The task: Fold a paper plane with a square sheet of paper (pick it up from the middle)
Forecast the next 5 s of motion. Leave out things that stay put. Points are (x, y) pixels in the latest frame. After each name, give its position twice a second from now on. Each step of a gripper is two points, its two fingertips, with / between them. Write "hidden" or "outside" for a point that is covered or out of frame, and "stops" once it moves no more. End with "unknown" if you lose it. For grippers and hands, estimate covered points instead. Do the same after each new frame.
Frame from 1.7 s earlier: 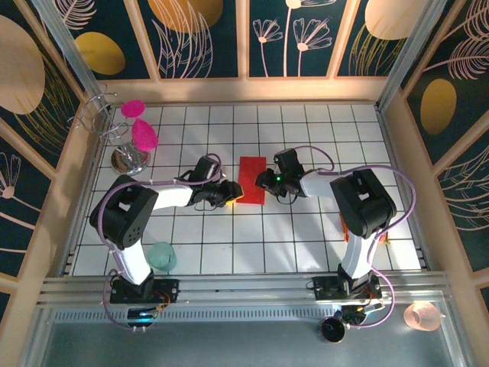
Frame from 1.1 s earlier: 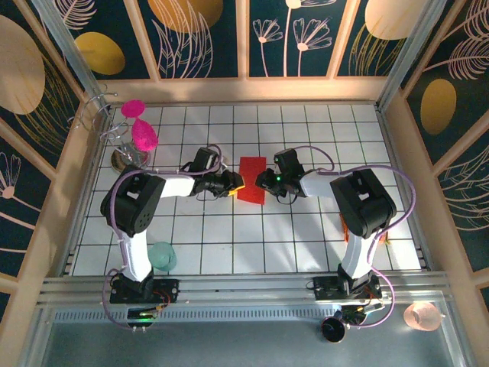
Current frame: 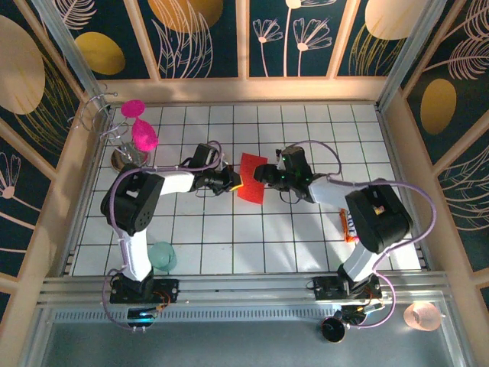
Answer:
red paper sheet: (251, 178) (249, 177) (248, 177) (248, 177) (248, 178) (246, 180) (238, 189) (236, 196) stops
robot's left gripper: (241, 184)/(241, 184) (239, 185)/(239, 185) (240, 183)/(240, 183) (240, 183)/(240, 183) (240, 183)/(240, 183) (235, 184)/(238, 181) (223, 171)/(228, 166) (232, 182)/(235, 180) stops
robot's right gripper: (255, 174)/(265, 178) (237, 182)/(249, 175) (235, 199)/(247, 186) (242, 195)/(251, 185) (244, 195)/(249, 190) (243, 195)/(243, 195) (234, 207)/(234, 207) (234, 211)/(234, 211) (238, 206)/(238, 206) (242, 204)/(242, 204) (243, 204)/(243, 204)

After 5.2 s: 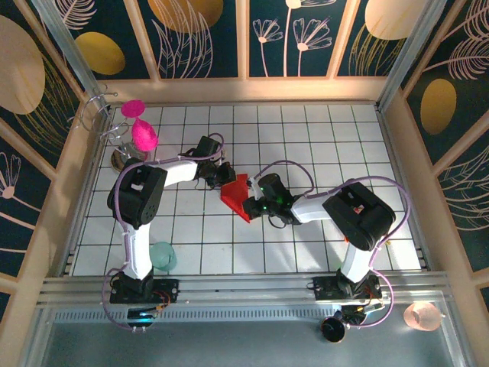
red paper sheet: (236, 196) (236, 196) (236, 196) (236, 195) (235, 194) (235, 193) (235, 193) (236, 192) (239, 189) stops
robot's left gripper: (232, 181)/(234, 180) (232, 181)/(234, 180) (232, 180)/(234, 180) (227, 186)/(229, 185) (230, 198)/(231, 197) (231, 197)/(233, 196) (230, 202)/(231, 200) (229, 203)/(230, 202) (232, 200)/(233, 199) (235, 196)/(236, 196) (235, 197)/(236, 196)
robot's right gripper: (243, 205)/(244, 205) (243, 206)/(243, 206) (243, 206)/(243, 206) (242, 205)/(242, 205) (242, 205)/(242, 205) (242, 205)/(242, 205) (242, 205)/(242, 204) (241, 204)/(243, 204) (251, 182)/(260, 182) (244, 194)/(247, 194) (239, 199)/(239, 199)

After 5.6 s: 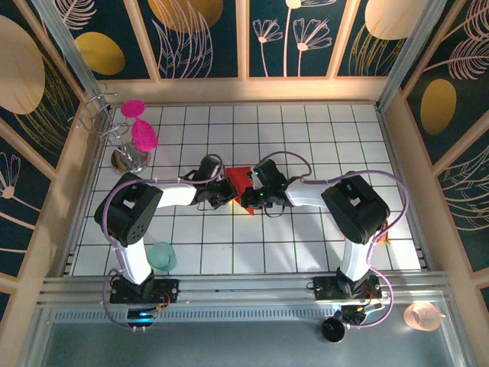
robot's right gripper: (241, 203)/(242, 203) (243, 203)/(244, 203) (242, 201)/(242, 201) (242, 206)/(242, 206) (245, 207)/(245, 207) (246, 208)/(246, 208) (256, 215)/(256, 215) (249, 205)/(249, 205) stops

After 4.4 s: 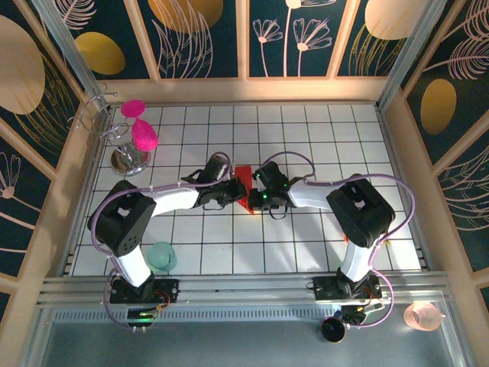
robot's left gripper: (244, 193)/(245, 193) (243, 200)/(243, 200) (242, 199)/(242, 199) (242, 198)/(242, 198) (242, 198)/(242, 198) (232, 192)/(234, 191) (222, 185)/(223, 184) (216, 174)/(221, 171) (223, 188)/(229, 183) (227, 190)/(232, 186) (228, 190)/(233, 185)
robot's right gripper: (250, 205)/(250, 205) (250, 205)/(250, 205) (250, 204)/(250, 204) (246, 204)/(247, 204) (249, 207)/(249, 207) (249, 208)/(250, 208) (249, 207)/(249, 207) (243, 184)/(248, 185) (245, 190)/(251, 192) stops

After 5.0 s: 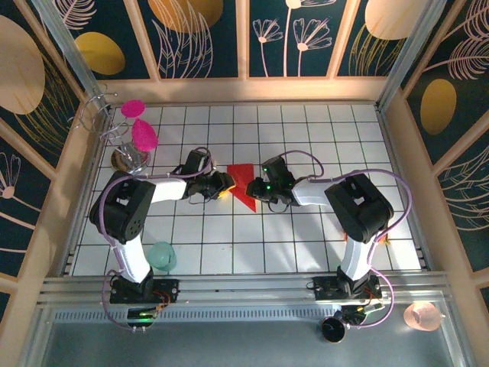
red paper sheet: (242, 184) (242, 184) (242, 184) (242, 184) (242, 184) (243, 184) (243, 184) (244, 184) (243, 183) (242, 182) (237, 175)
robot's left gripper: (228, 190)/(233, 185) (227, 191)/(234, 185) (226, 190)/(234, 184) (228, 190)/(234, 184) (226, 191)/(233, 185) (227, 190)/(234, 185) (230, 187)/(237, 181) (234, 186)/(240, 182) (234, 184)/(237, 182) (233, 181)/(233, 181) (232, 173)/(232, 173)
robot's right gripper: (248, 191)/(253, 193) (248, 191)/(253, 193) (248, 191)/(253, 193) (248, 191)/(253, 193) (248, 191)/(253, 193) (248, 191)/(253, 193) (248, 191)/(253, 193) (248, 191)/(253, 193) (248, 191)/(253, 193) (251, 182)/(260, 183) (239, 188)/(247, 186)

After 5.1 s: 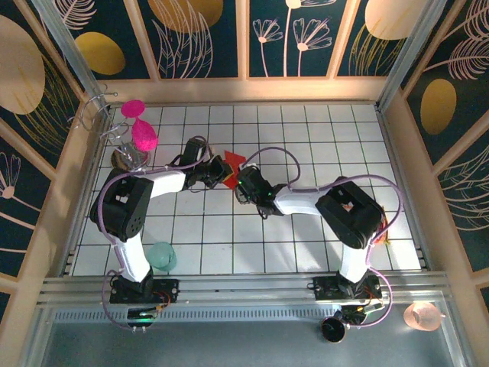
red paper sheet: (236, 174) (235, 174) (234, 174) (234, 175) (234, 175) (232, 177) (227, 180) (227, 182) (231, 186) (233, 190) (234, 192)
robot's left gripper: (232, 173)/(232, 173) (231, 173)/(232, 172) (231, 173)/(231, 173) (231, 173)/(231, 173) (231, 174)/(231, 173) (229, 175)/(232, 172) (218, 170)/(225, 163) (208, 175)/(216, 167) (215, 183)/(223, 175) (225, 190)/(233, 183) (224, 192)/(232, 184)
robot's right gripper: (239, 188)/(247, 186) (240, 187)/(246, 185) (240, 187)/(250, 184) (240, 188)/(250, 183) (239, 190)/(249, 185) (242, 188)/(247, 186) (242, 190)/(243, 190) (239, 193)/(239, 193) (243, 193)/(244, 193) (241, 199)/(241, 199) (240, 204)/(240, 204)

